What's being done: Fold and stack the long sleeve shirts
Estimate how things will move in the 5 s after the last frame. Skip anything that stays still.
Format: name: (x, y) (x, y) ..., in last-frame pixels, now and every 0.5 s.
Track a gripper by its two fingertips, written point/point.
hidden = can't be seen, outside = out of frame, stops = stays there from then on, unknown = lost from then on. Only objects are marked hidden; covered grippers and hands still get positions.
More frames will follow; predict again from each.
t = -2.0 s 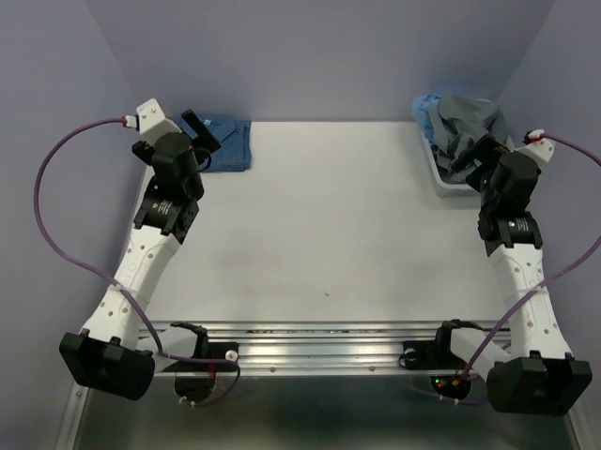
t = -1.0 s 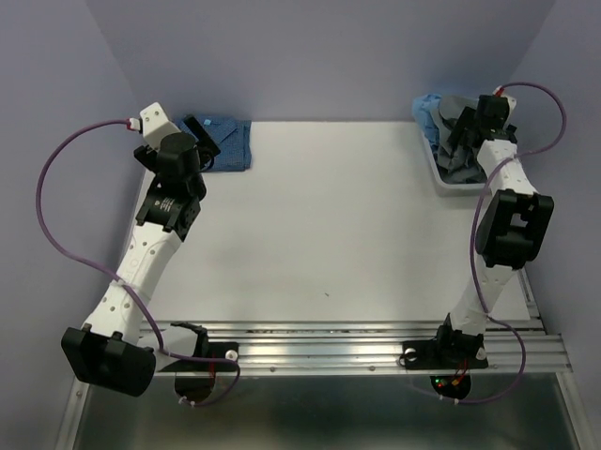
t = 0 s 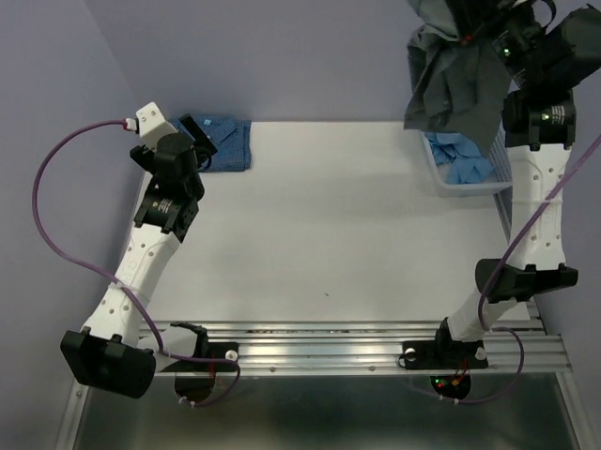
grey long sleeve shirt: (456, 75) (291, 105) (306, 192) (306, 192) (306, 192) (307, 191) (308, 189) (329, 155) (361, 127) (346, 150) (341, 132)
robot's left gripper: (165, 154)/(197, 133) (159, 159)/(191, 138) (177, 166)/(207, 148) (200, 195)/(226, 180) (232, 214)/(255, 203) (251, 209)/(251, 209) (229, 175)/(229, 175) (147, 94)/(147, 94) (16, 69)/(16, 69) (73, 23)/(73, 23) (60, 42)/(60, 42)
robot's right gripper: outside (329, 47)/(329, 46) (366, 182)/(390, 188) (327, 182)/(355, 174) (320, 176)/(346, 166) (326, 178)/(330, 176) (364, 145)/(364, 145) (450, 71)/(450, 71) (536, 2)/(536, 2) (418, 8)/(418, 8) (440, 3)/(440, 3)

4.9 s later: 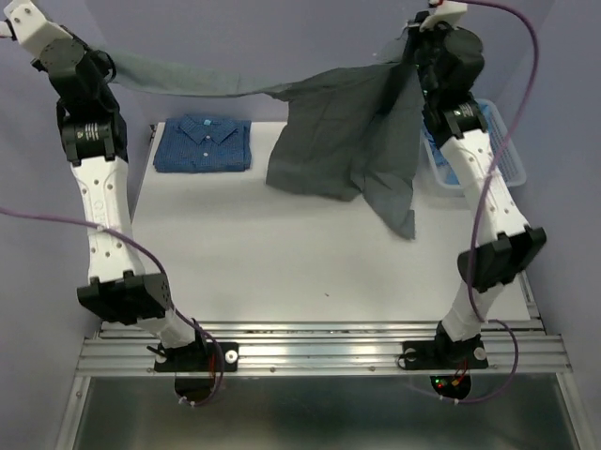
grey long sleeve shirt: (333, 127) (370, 157) (371, 169) (355, 197) (355, 210) (355, 216) (350, 214) (326, 208) (314, 203) stops
robot's left gripper: (75, 43)/(75, 43) outside outside (106, 152)/(124, 133) (127, 137)/(153, 114) (273, 199)/(299, 193) (307, 202)/(333, 201) (292, 229)/(318, 230) (332, 252)/(356, 260) (236, 193)/(265, 185) (221, 194)/(246, 184)
robot's right gripper: (413, 18)/(413, 18) (593, 12)/(593, 12) outside (344, 101)/(362, 95) (347, 119)/(376, 114) (374, 212)/(403, 213) (385, 218)/(416, 220) (356, 195)/(383, 195) (322, 161)/(344, 155) (343, 151)/(371, 148) (372, 218)/(400, 224)

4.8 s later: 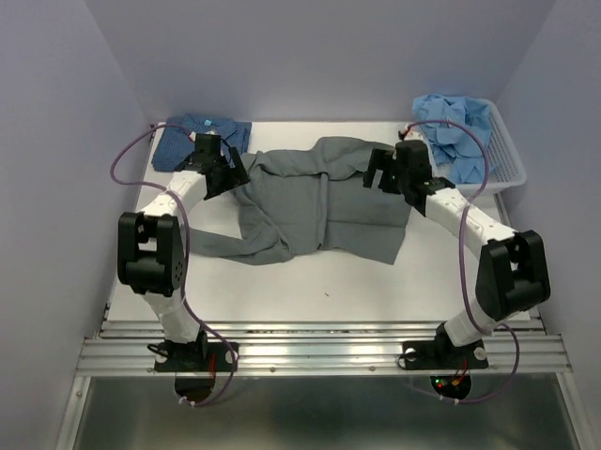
grey long sleeve shirt: (311, 200) (311, 200) (310, 199) (312, 190) (321, 168) (329, 150) (331, 181) (333, 212) (333, 214) (333, 213) (321, 197)
robot's left gripper: (220, 192)/(247, 181) (230, 188)/(235, 186) (235, 193)/(235, 193) (229, 173)/(229, 173) (185, 106)/(185, 106) (159, 92)/(159, 92) (207, 154)/(222, 144) (236, 197)/(261, 186) (275, 217)/(301, 210) (285, 218)/(286, 218) (247, 166)/(247, 166)
robot's right gripper: (364, 177)/(393, 182) (370, 237)/(399, 244) (370, 258)/(399, 263) (397, 230)/(397, 230) (458, 135)/(458, 135) (484, 109)/(484, 109) (409, 157)/(409, 157) (397, 168)/(397, 168) (394, 173)/(394, 173) (399, 173)/(399, 173) (407, 168)/(407, 168)

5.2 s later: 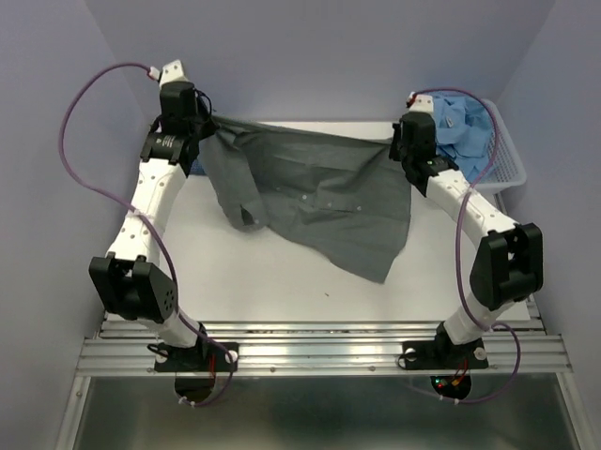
grey long sleeve shirt: (315, 188) (305, 112) (284, 161) (299, 178) (312, 190) (315, 171) (296, 126) (319, 102) (320, 159) (311, 136) (329, 89)
robot's left gripper: (210, 120)/(210, 120) (190, 36)/(190, 36) (209, 134)/(209, 134) (220, 231)/(220, 231) (234, 225)/(234, 225) (257, 186)/(257, 186) (219, 86)/(219, 86) (163, 39)/(163, 39) (148, 90)/(148, 90) (200, 40)/(200, 40) (165, 14)/(165, 14)
robot's right gripper: (401, 142)/(401, 142) (410, 39)/(410, 39) (405, 140)/(405, 140) (398, 231)/(398, 231) (402, 230)/(402, 230) (393, 194)/(393, 194) (416, 83)/(416, 83) (484, 26)/(484, 26) (482, 83)/(482, 83) (415, 58)/(415, 58) (465, 19)/(465, 19)

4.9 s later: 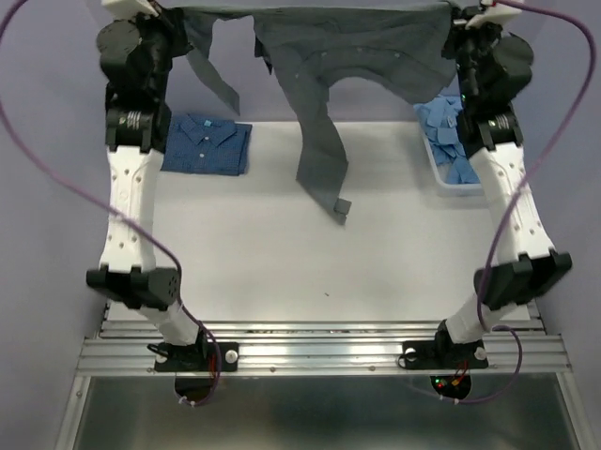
grey long sleeve shirt: (333, 70) (311, 165) (311, 191) (315, 204) (315, 204) (315, 204) (315, 204) (316, 207) (319, 215) (321, 222) (321, 222)
robot's left gripper: (175, 9)/(175, 9) (217, 184)/(217, 184) (225, 236)/(225, 236) (213, 231)/(244, 221) (244, 129)/(272, 132) (258, 121)/(283, 132) (263, 144)/(285, 154) (257, 152)/(272, 159) (238, 166)/(249, 167) (244, 161)/(263, 162) (256, 171)/(282, 172)
robot's right gripper: (460, 6)/(460, 6) (399, 184)/(399, 184) (403, 240)/(403, 240) (397, 219)/(429, 227) (368, 200)/(395, 204) (369, 202)/(395, 206) (371, 205)/(397, 210) (376, 210)/(402, 219) (384, 235)/(411, 248) (385, 212)/(413, 222) (372, 198)/(399, 205)

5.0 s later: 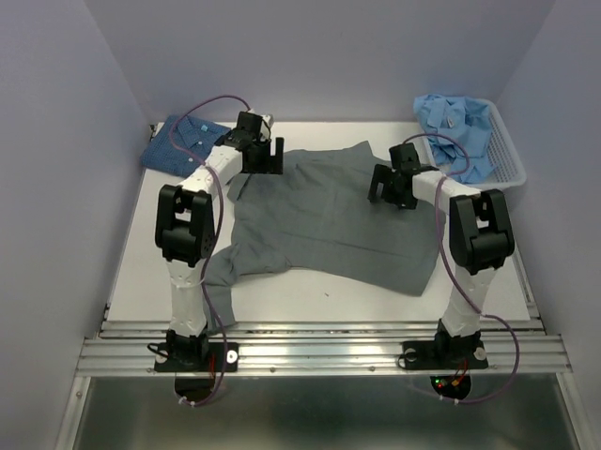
grey long sleeve shirt: (321, 222) (324, 208) (324, 207) (324, 206) (325, 206) (331, 199) (341, 189) (342, 187) (342, 186) (334, 162) (319, 117)
robot's left gripper: (256, 171)/(282, 172) (263, 180)/(287, 179) (243, 182)/(270, 178) (205, 286)/(232, 267) (236, 281)/(236, 281) (263, 222)/(263, 222) (295, 154)/(295, 154) (291, 152)/(291, 152) (277, 154)/(277, 154) (267, 137)/(267, 137) (179, 37)/(179, 37)
robot's right gripper: (372, 198)/(399, 205) (368, 173)/(394, 176) (364, 173)/(391, 175) (361, 176)/(387, 179) (363, 176)/(390, 178) (365, 176)/(391, 178) (372, 186)/(400, 188) (405, 211)/(434, 223) (409, 243)/(436, 258) (414, 224)/(414, 224) (469, 73)/(469, 73)

